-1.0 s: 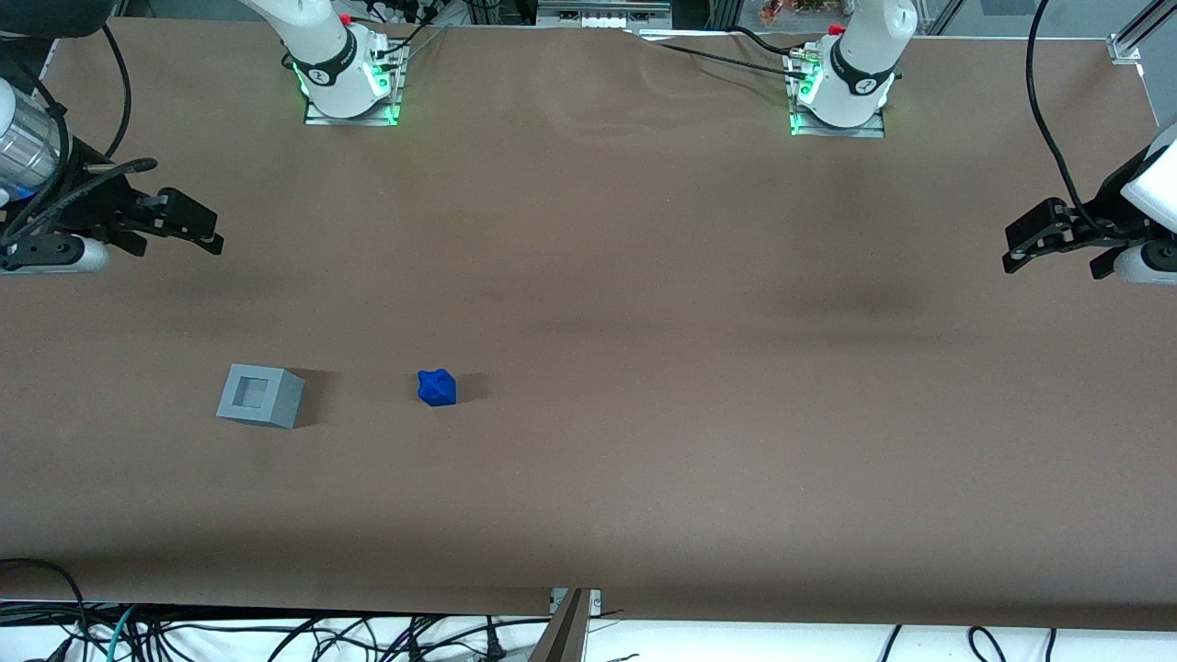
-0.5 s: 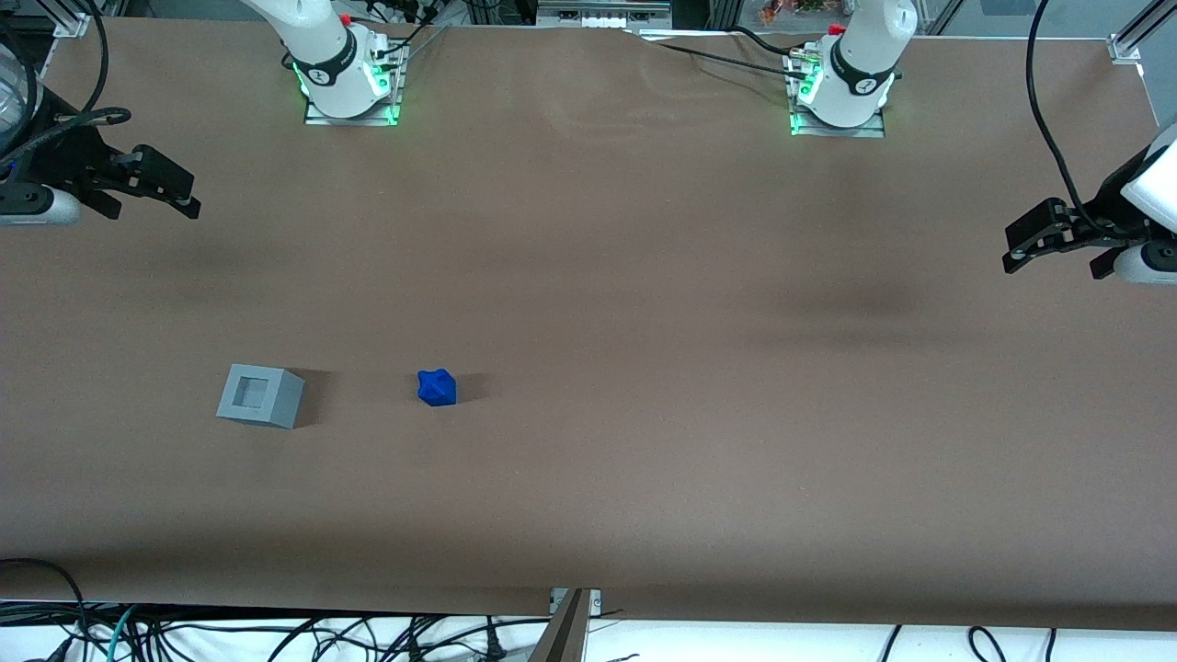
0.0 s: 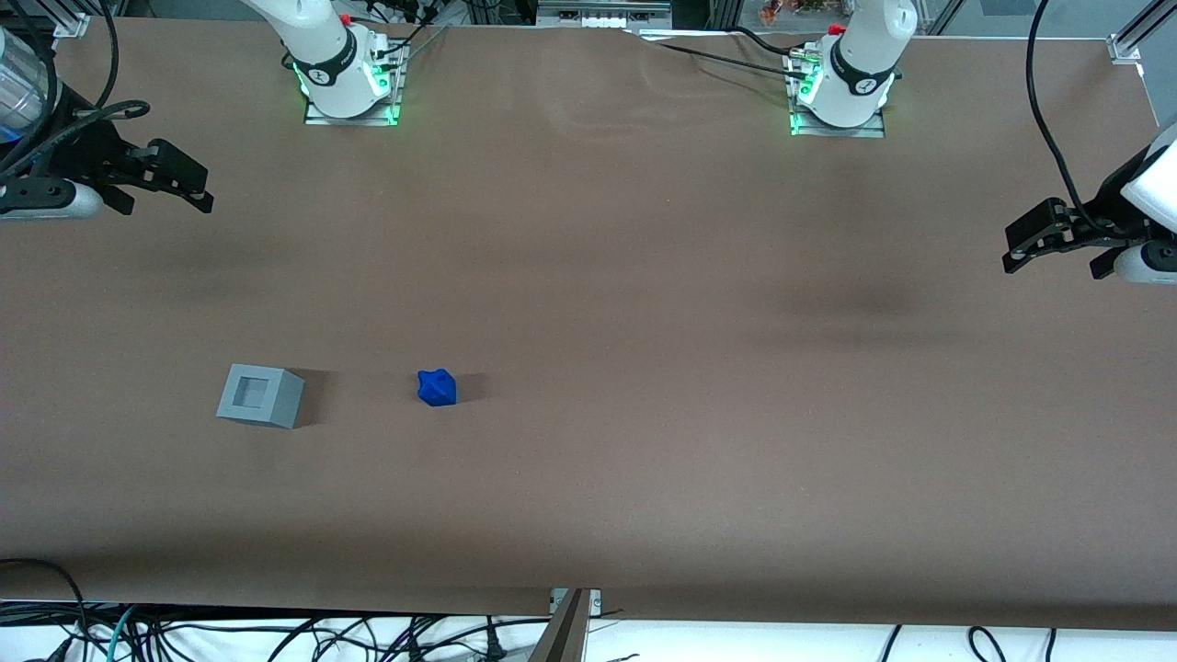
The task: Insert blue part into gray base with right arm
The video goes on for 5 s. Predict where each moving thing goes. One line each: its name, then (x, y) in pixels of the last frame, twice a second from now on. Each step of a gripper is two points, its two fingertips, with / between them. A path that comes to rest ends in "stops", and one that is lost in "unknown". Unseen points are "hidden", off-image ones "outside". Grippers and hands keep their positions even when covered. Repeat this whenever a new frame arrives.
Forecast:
blue part: (436, 386) (436, 386) (436, 386) (436, 386) (436, 386) (436, 386) (436, 386) (436, 386) (424, 384) (369, 376) (313, 368)
gripper: (133, 207)/(205, 205) (133, 208)/(205, 205) (137, 206)/(210, 202) (135, 201)/(208, 197) (136, 201)/(209, 197) (140, 201)/(212, 197) (286, 305)/(347, 307) (395, 365)/(445, 372) (413, 380)/(458, 387) (424, 384)/(457, 389) (361, 373)/(390, 374)

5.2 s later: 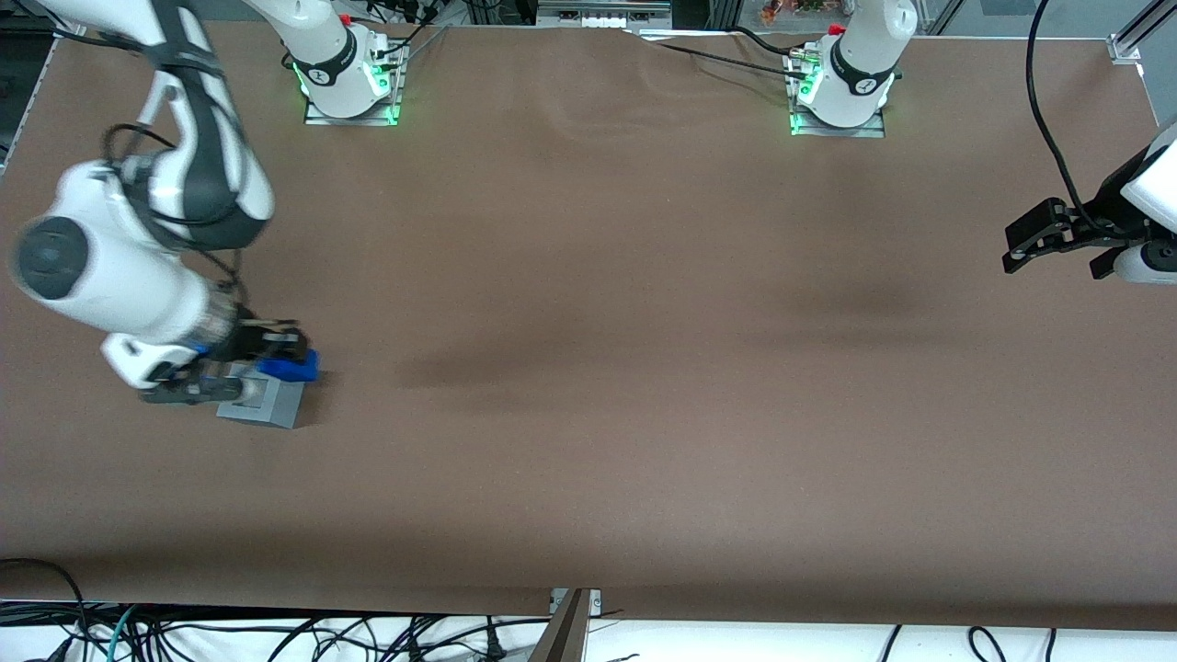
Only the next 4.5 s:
blue part: (289, 364) (248, 375) (224, 383) (227, 383) (231, 383) (235, 386) stops
gripper: (272, 360)/(303, 359) (208, 374)/(238, 369) (208, 385)/(237, 382) (215, 381)/(243, 381) (216, 381)/(244, 381) (218, 384)/(246, 384) (217, 387)/(245, 387) (221, 387)/(249, 388) (225, 391)/(254, 392) (160, 362)/(219, 362)

